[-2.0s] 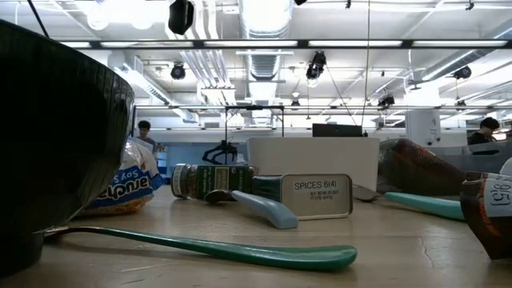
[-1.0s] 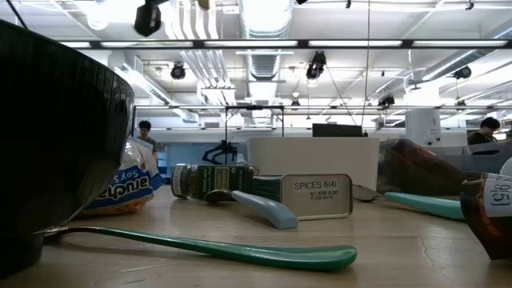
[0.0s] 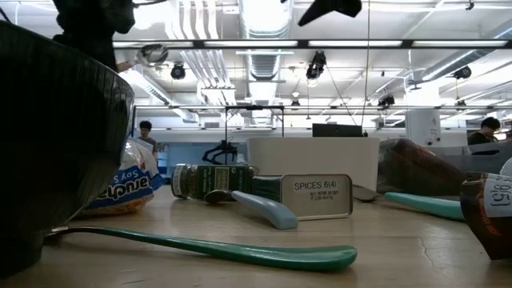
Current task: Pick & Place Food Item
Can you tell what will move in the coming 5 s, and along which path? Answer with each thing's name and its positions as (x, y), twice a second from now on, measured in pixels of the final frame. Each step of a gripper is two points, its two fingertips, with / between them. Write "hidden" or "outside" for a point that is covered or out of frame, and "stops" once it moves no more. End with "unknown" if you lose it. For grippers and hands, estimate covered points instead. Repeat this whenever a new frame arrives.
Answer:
wooden-handled spoon: (139, 60) (134, 92) (129, 109) (124, 127) hidden hidden hidden hidden hidden hidden hidden
robot's left gripper: (112, 77)/(113, 77) (92, 106)/(92, 106) (76, 142)/(75, 141) (73, 136)/(73, 136) (43, 167)/(43, 167) (38, 184)/(39, 184) (35, 184)/(37, 184) (18, 183)/(30, 179) (75, 152)/(91, 141) (108, 115)/(123, 99) (171, 68)/(176, 33)
robot's right gripper: (283, 4)/(300, 25) (319, 9)/(335, 26) (351, 14)/(368, 32) (358, 12)/(375, 31) (358, 11)/(375, 30) (358, 11)/(375, 30) (358, 11)/(375, 30) (348, 3)/(362, 25) (342, 6)/(357, 29) (386, 16)/(409, 37) outside

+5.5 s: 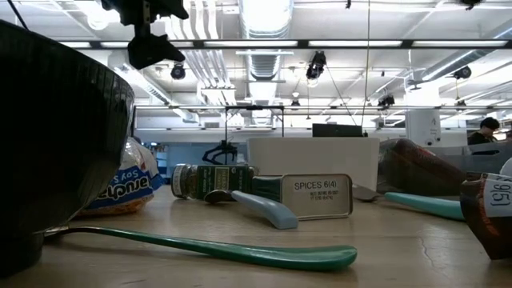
glass spice jar with white lid: hidden hidden hidden hidden (408, 37) (361, 36) (325, 40) (316, 41) (308, 41) (306, 43) (303, 42)
robot's left gripper: (184, 60)/(186, 20) (182, 59)/(185, 17) (181, 58)/(183, 15) (181, 57)/(182, 14) (197, 34)/outside (228, 52)/outside (263, 58)/(281, 5) (273, 61)/(292, 7) (281, 48)/(291, 14) (261, 67)/(286, 8) (270, 69)/(292, 15)
robot's right gripper: outside outside outside outside (423, 54)/(443, 73) (332, 44)/(341, 63) (306, 45)/(315, 62) (302, 47)/(312, 63) (291, 43)/(302, 59) (288, 46)/(300, 61) (286, 42)/(298, 59)

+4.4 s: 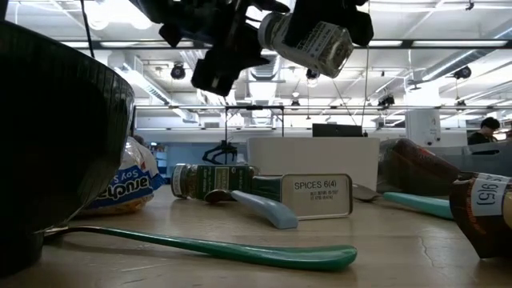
glass spice jar with white lid: (307, 44) (303, 42) (303, 41) (303, 40) (303, 40) (302, 44) (302, 35) (290, 68) (277, 108) (275, 124) (268, 134)
robot's left gripper: (267, 60)/(286, 9) (268, 71)/(292, 14) (279, 55)/(293, 17) (272, 60)/(291, 9) (277, 48)/(288, 17) (277, 49)/(287, 16) (277, 44)/(285, 12) (264, 64)/(273, 45) (263, 105)/(274, 94) (263, 116)/(271, 109) (255, 130)/(262, 125)
robot's right gripper: (289, 47)/(301, 62) (286, 42)/(298, 59) (286, 40)/(298, 58) (284, 41)/(297, 58) (285, 41)/(298, 58) (278, 33)/(301, 62) (302, 11)/(331, 49) outside/(371, 15) outside/(390, 13) outside/(396, 24) (379, 10)/(403, 34)

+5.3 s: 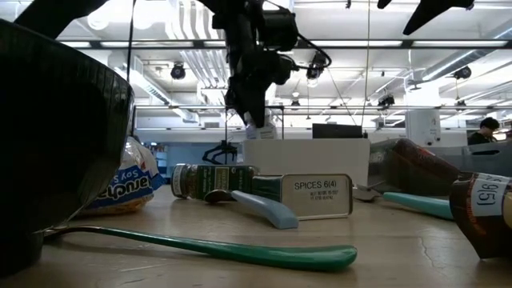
glass spice jar with white lid: (262, 136) (257, 138) (246, 132) (248, 134) (238, 149) stops
white plastic bin: (306, 166) (302, 166) (293, 166) (293, 166) (283, 166) stops
robot's left gripper: (253, 129)/(259, 124) (248, 130)/(253, 125) (241, 127)/(239, 122) (243, 128)/(241, 123) (233, 143)/(230, 139) (236, 144)/(230, 138) (237, 133)/(231, 124) (236, 94)/(238, 81) (216, 78)/(218, 58) (188, 87)/(188, 61) (186, 85)/(185, 59)
robot's right gripper: (380, 10)/(404, 34) (379, 7)/(403, 33) (380, 5)/(404, 31) (380, 4)/(404, 31) (380, 4)/(404, 31) (385, 12)/(410, 38) (384, 12)/(410, 38) (386, 19)/(418, 48) (396, 94)/(439, 108) (377, 157)/(428, 162) (382, 200)/(408, 197)

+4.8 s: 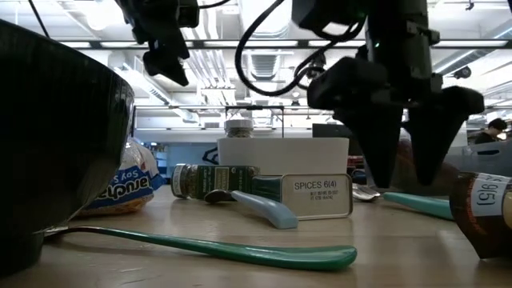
teal-handled spoon: (415, 203) (417, 185) (404, 148) (340, 50) (301, 13) (292, 6) (280, 11) (267, 16) (241, 24) (165, 48) (129, 77)
robot's left gripper: (187, 85)/(187, 59) (182, 87)/(181, 61) (184, 85)/(189, 56) (237, 36)/outside (268, 15)/outside (282, 10)/outside (286, 4)/outside outside (254, 17)/(254, 17) (171, 55)/(171, 55) (122, 84)/(122, 84)
robot's right gripper: (382, 185)/(422, 183) (395, 211)/(405, 210) (379, 151)/(383, 151) (320, 42)/(322, 44) (294, 13)/(296, 15) (284, 4)/(286, 6) outside outside/(280, 2) outside/(283, 6) outside/(306, 11) outside/(329, 4)

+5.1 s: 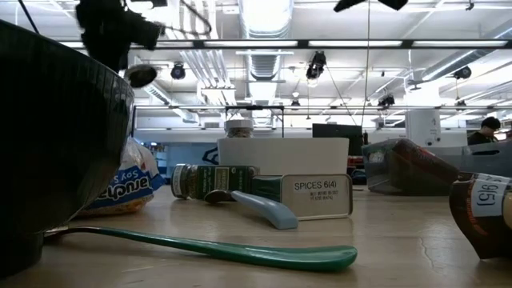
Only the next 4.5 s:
robot's left gripper: (113, 95)/(113, 95) (91, 134)/(91, 134) (75, 161)/(75, 161) (60, 182)/(60, 182) (64, 185)/(64, 185) (60, 186)/(66, 184) (62, 174)/(74, 168) (81, 142)/(92, 132) (103, 91)/(107, 67) (110, 82)/(108, 54)
robot's right gripper: outside/(334, 10) (327, 22)/(338, 38) (327, 16)/(339, 32) (329, 14)/(340, 30) (329, 13)/(339, 30) (329, 13)/(340, 29) (329, 13)/(340, 30) (331, 15)/(343, 32) (332, 26)/(346, 43) (314, 21)/(329, 40)

